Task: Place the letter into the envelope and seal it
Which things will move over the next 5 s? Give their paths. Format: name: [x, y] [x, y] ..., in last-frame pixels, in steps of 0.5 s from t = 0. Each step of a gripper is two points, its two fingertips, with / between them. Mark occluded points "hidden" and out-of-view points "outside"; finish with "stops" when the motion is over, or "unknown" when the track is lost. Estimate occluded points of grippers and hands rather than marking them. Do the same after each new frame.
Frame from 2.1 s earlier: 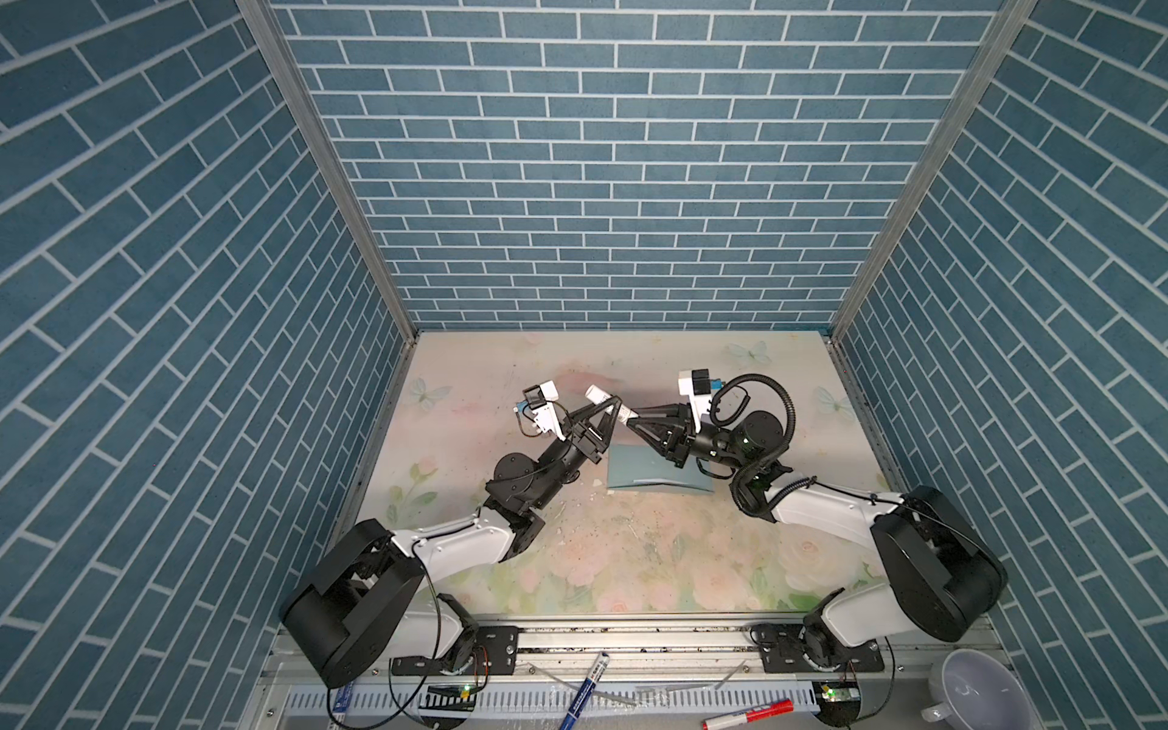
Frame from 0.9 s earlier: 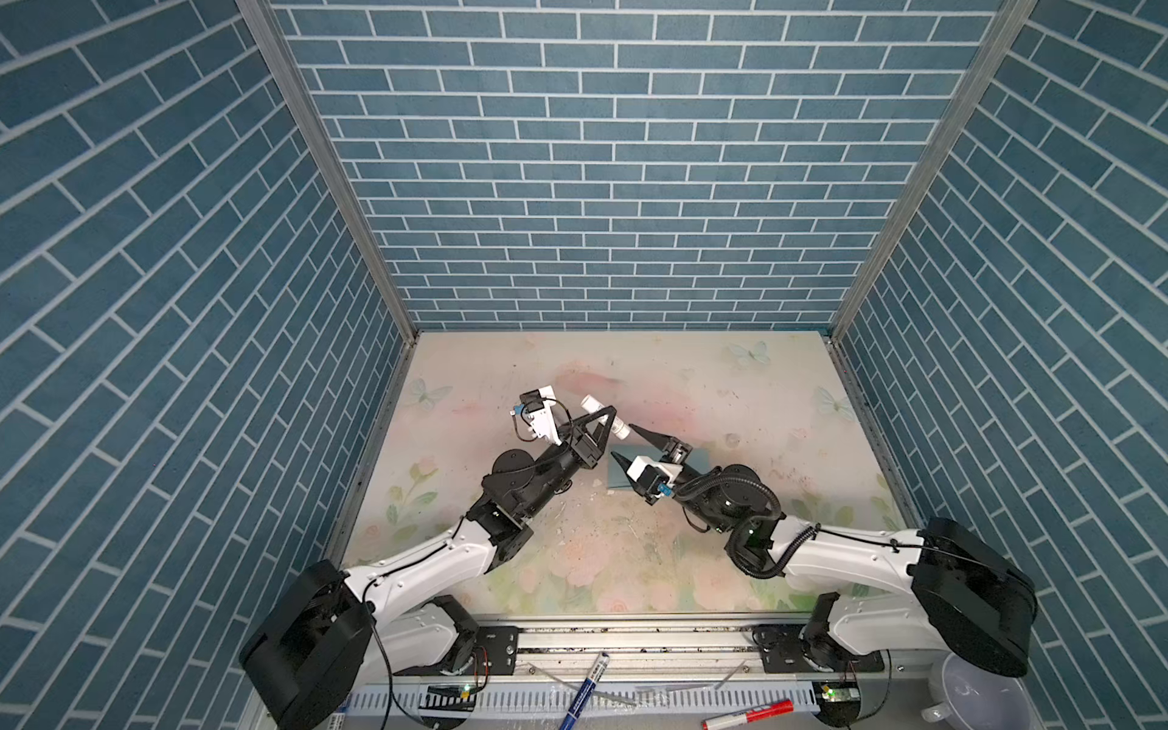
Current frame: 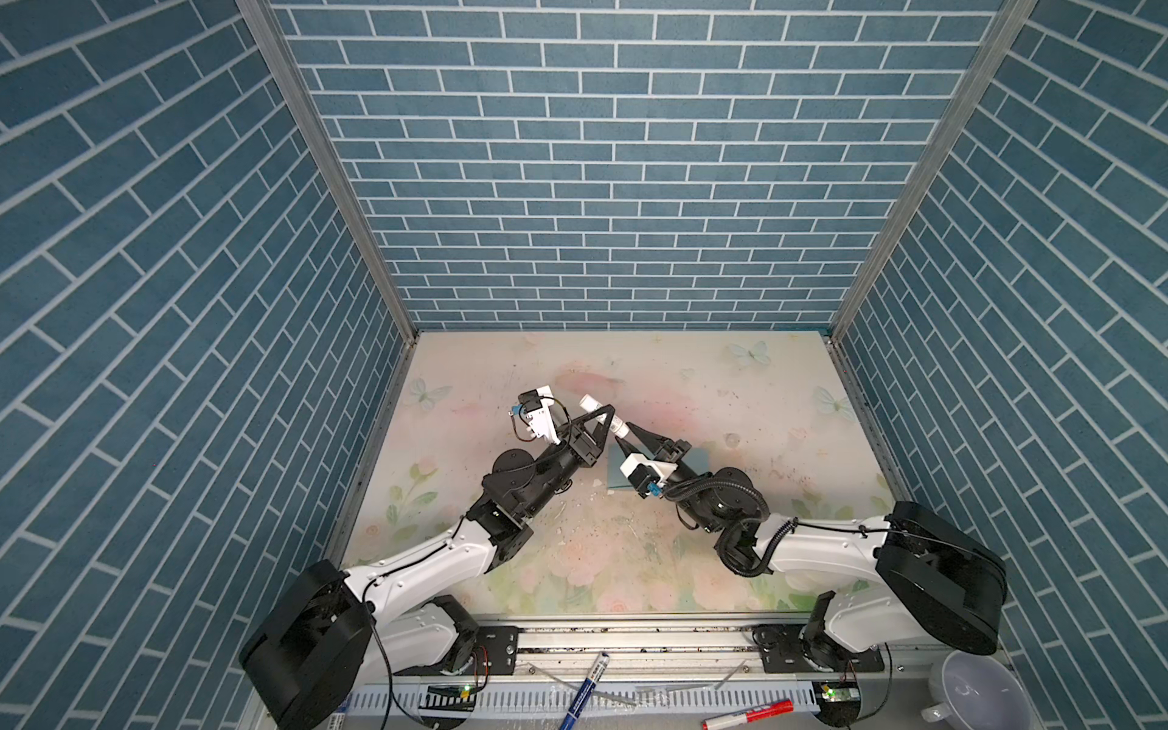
robot's right gripper: [617, 437]/[626, 425] [618, 435]/[625, 426] [631, 425]/[635, 416] [632, 418]/[631, 413] [638, 446]/[661, 404] [615, 447]/[630, 426] [620, 435]/[631, 423] [621, 431]/[629, 422] [631, 420]/[637, 411] [647, 391]/[648, 389] [625, 447]/[649, 413]

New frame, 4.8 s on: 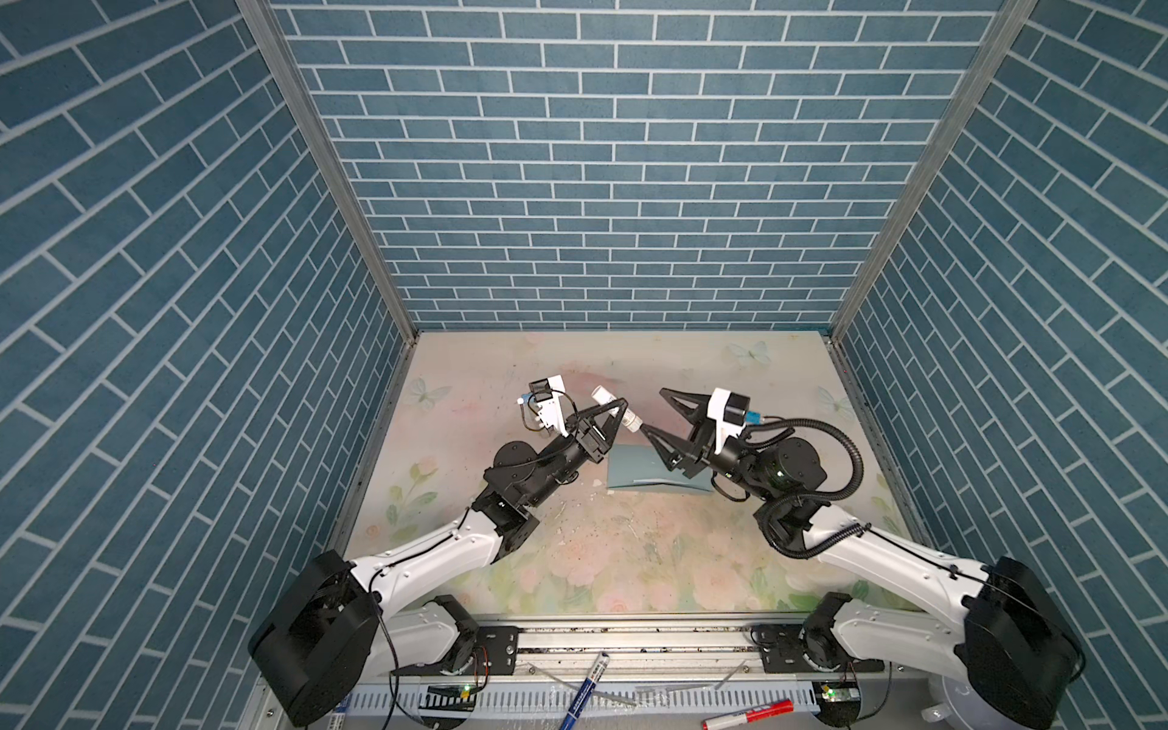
robot's right gripper: [642, 425]/[660, 393] [622, 440]/[640, 418] [625, 431]/[638, 417] [627, 429]/[636, 420] [637, 419]/[642, 411] [642, 410]/[645, 399] [627, 447]/[655, 408] [626, 434]/[638, 420] [629, 428]/[638, 419] [637, 422]/[643, 413] [637, 415]/[639, 409]

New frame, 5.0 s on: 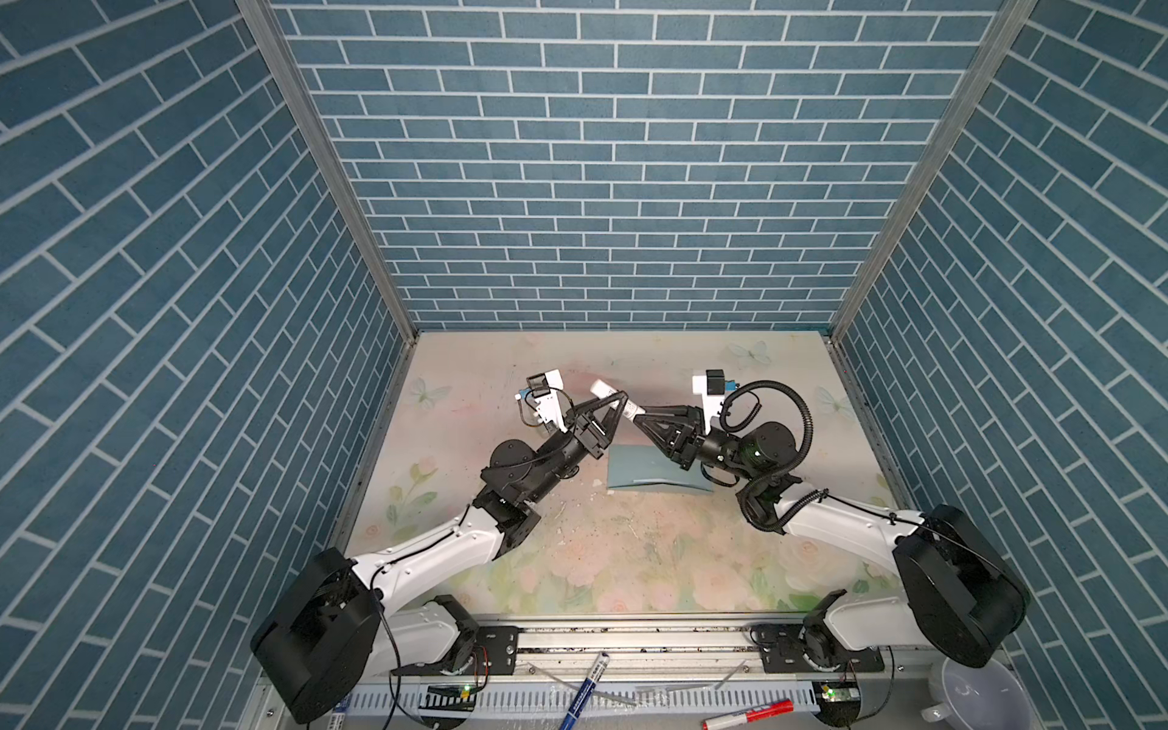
robot's right gripper: [637, 415]/[639, 409] [637, 438]/[663, 401] [625, 436]/[640, 419] [632, 428]/[640, 419] [637, 426]/[644, 417] [636, 416]/[637, 410] [640, 438]/[661, 404] [626, 431]/[638, 417] [630, 424]/[639, 414] [640, 425]/[645, 415] [641, 419]/[642, 413]

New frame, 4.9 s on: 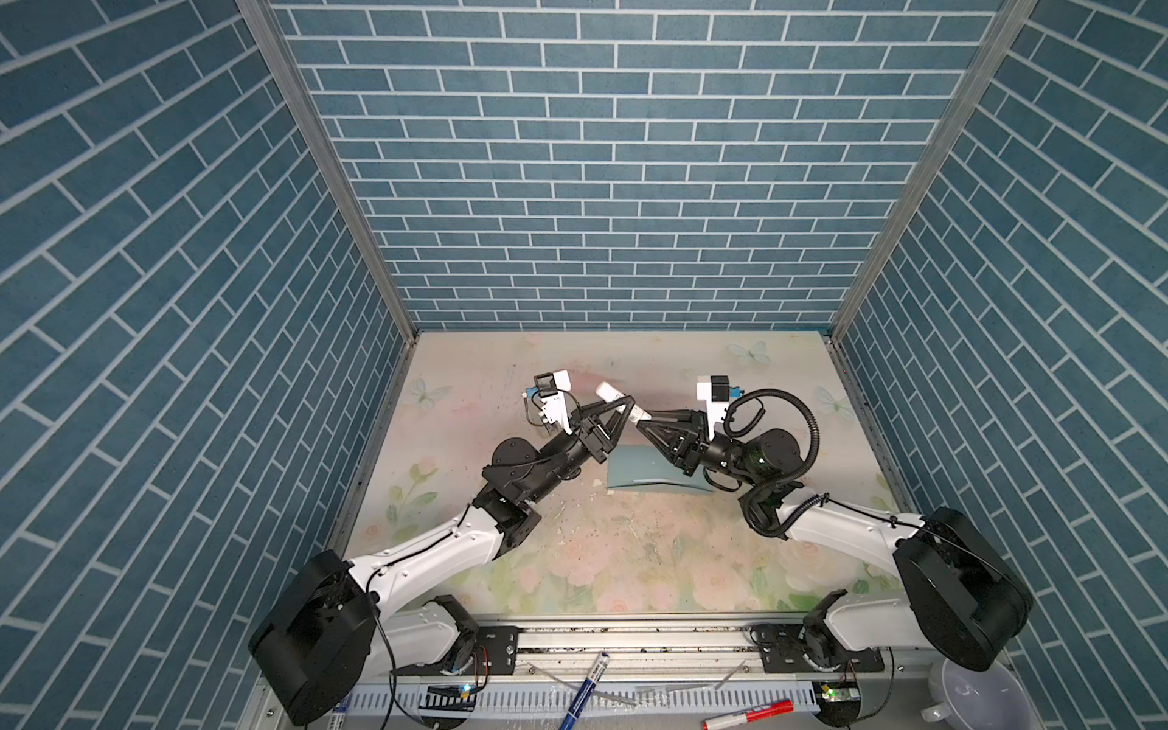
robot's right gripper: [641, 419]/[642, 413] [663, 417]/[682, 387] [642, 432]/[667, 401] [634, 437]/[667, 399] [651, 429]/[692, 394] [663, 434]/[705, 396] [642, 440]/[671, 404] [635, 431]/[656, 406] [630, 420]/[647, 399] [625, 414]/[638, 398] [624, 412]/[632, 401]

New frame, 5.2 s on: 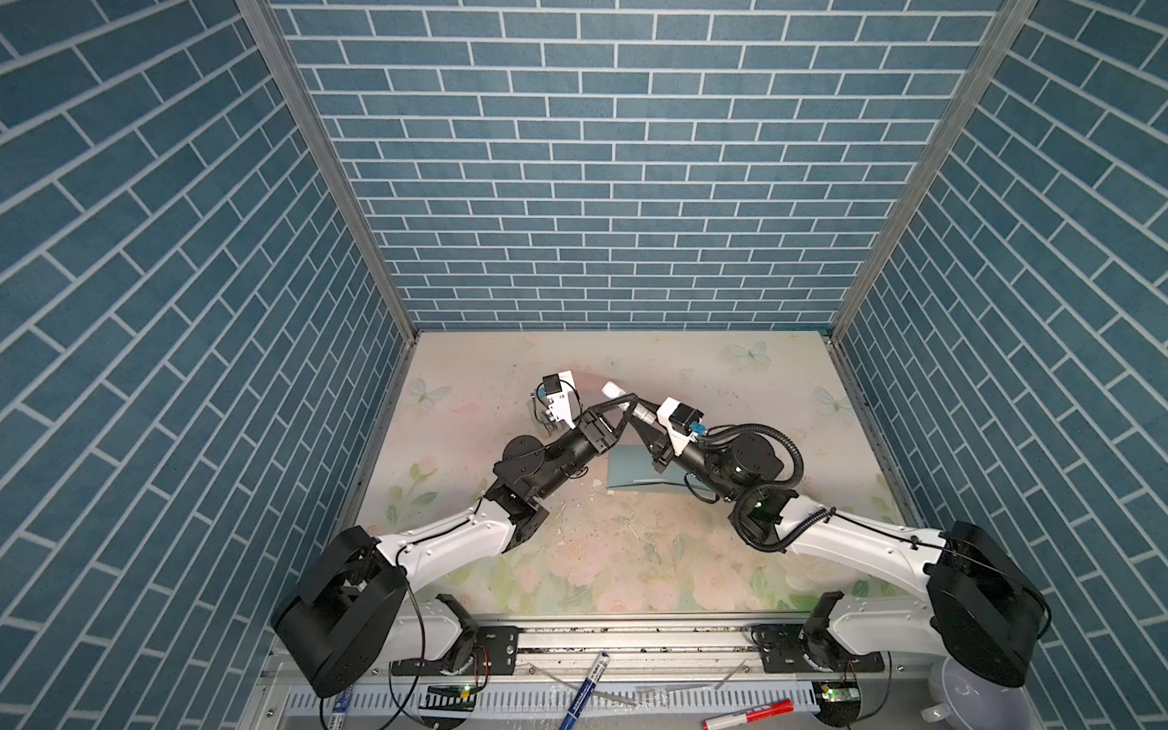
white glue stick: [630, 403] [678, 401] [708, 414] [721, 435] [734, 456] [724, 460] [714, 459] [706, 464] [704, 464] [703, 467] [683, 469]
blue-grey envelope: [659, 469] [659, 469] [659, 470] [660, 471] [661, 473] [648, 472] [649, 491] stops
robot's left gripper: [633, 400]/[636, 397] [593, 398]/[617, 405] [619, 435]/[644, 463] [648, 466]/[660, 491] [654, 482]/[656, 485] [647, 495]/[647, 496] [629, 481]/[653, 505] [615, 493]/[641, 511] [616, 509]/[642, 528] [617, 519]/[643, 539] [613, 504]/[640, 522]
robot's right gripper: [626, 411]/[635, 401] [671, 399]/[681, 391] [716, 449]/[726, 445] [732, 458]/[743, 455] [728, 458]/[739, 455] [720, 465]/[730, 462] [708, 462]/[717, 458] [700, 466]/[709, 463] [698, 467]/[708, 464] [697, 471]/[706, 468] [681, 472]/[690, 467]

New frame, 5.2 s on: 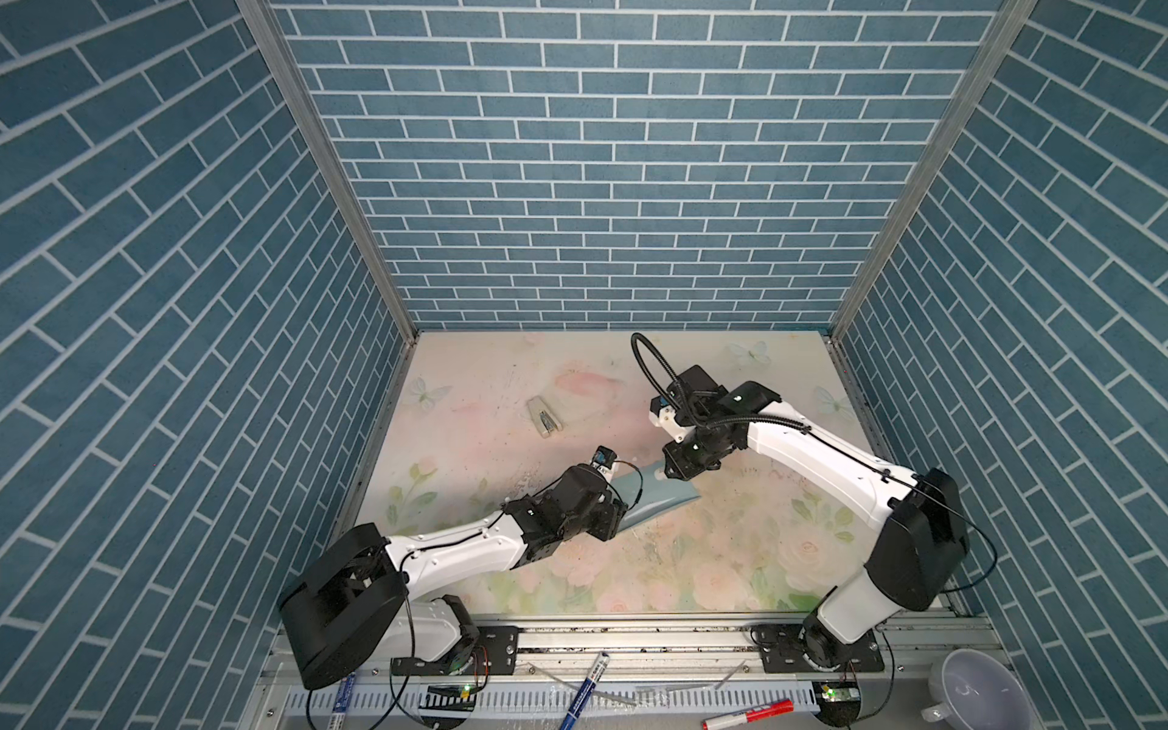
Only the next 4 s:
white glue stick: [675, 469] [655, 473] [658, 470] [657, 469] [655, 470] [649, 470] stops
robot's left gripper: [603, 497]/[627, 509] [594, 501]/[615, 510] [612, 467]/[635, 502] [636, 462]/[652, 495] [645, 470]/[651, 482] stops
robot's right gripper: [668, 474]/[676, 469] [648, 481]/[656, 475] [650, 473]/[658, 467] [646, 480]/[654, 474] [644, 481]/[652, 475] [650, 470]/[665, 458] [649, 460]/[670, 441] [638, 473]/[653, 459] [636, 471]/[645, 462]

